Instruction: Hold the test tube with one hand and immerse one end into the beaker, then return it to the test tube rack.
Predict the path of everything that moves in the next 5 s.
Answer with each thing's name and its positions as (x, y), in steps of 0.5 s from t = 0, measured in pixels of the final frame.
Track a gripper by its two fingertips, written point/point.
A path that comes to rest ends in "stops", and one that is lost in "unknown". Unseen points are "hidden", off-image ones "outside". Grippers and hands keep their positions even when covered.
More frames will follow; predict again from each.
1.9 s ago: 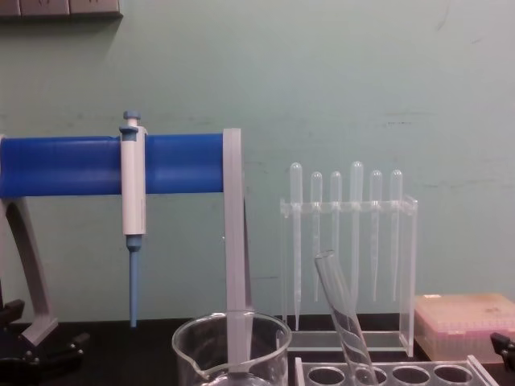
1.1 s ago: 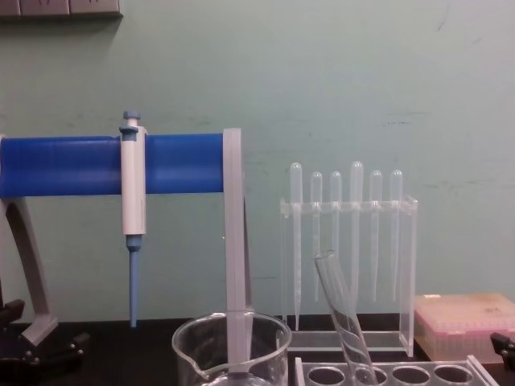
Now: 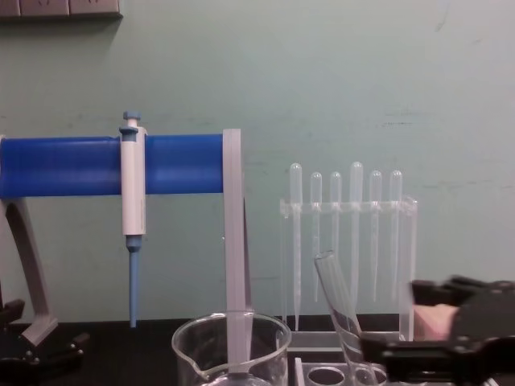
glass test tube: (353, 346) (353, 346) (353, 346) (368, 293) (381, 250) (382, 246) stops
robot's right gripper: (371, 347)/(418, 292) (318, 355)/(360, 302) (317, 335)/(341, 306) (330, 285)/(342, 274) (361, 192)/(374, 187) stops

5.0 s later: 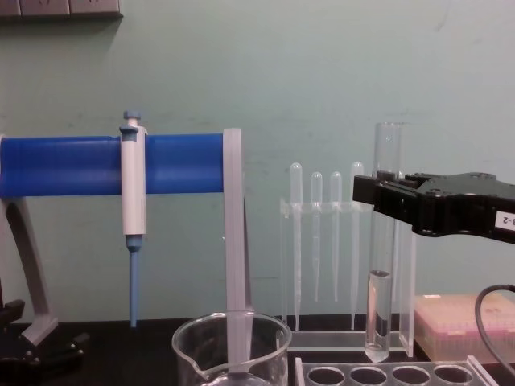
glass test tube: (383, 242) (383, 242) (383, 242) (383, 242) (373, 231) (325, 234) (253, 245) (237, 303) (239, 321) stops
robot's right gripper: (362, 190)/(376, 185) (362, 190)/(376, 185) (362, 190)/(376, 185) (362, 190)/(376, 185) (362, 190)/(375, 186) (288, 125)/(303, 120) (221, 170)/(236, 165) (212, 266)/(226, 258) (218, 281)/(232, 273) stops

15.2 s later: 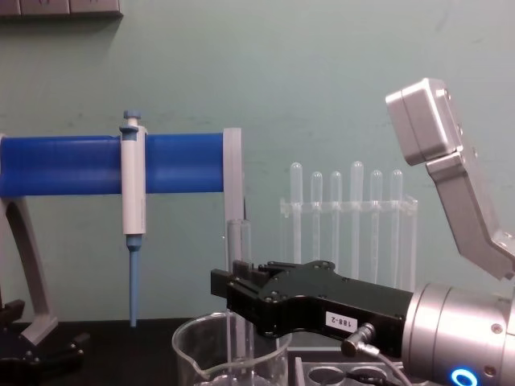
glass test tube: (241, 323) (244, 320) (270, 204) (345, 236) (376, 276) (373, 296) (366, 324) (360, 339) (354, 345) stops
robot's right gripper: (219, 282)/(233, 274) (222, 278)/(236, 270) (250, 149)/(265, 145) (328, 188)/(341, 181) (362, 229)/(375, 222) (347, 250)/(360, 243) (341, 286)/(354, 278) (333, 317)/(353, 302) (393, 368)/(444, 332) (502, 320)/outside (490, 370)/outside

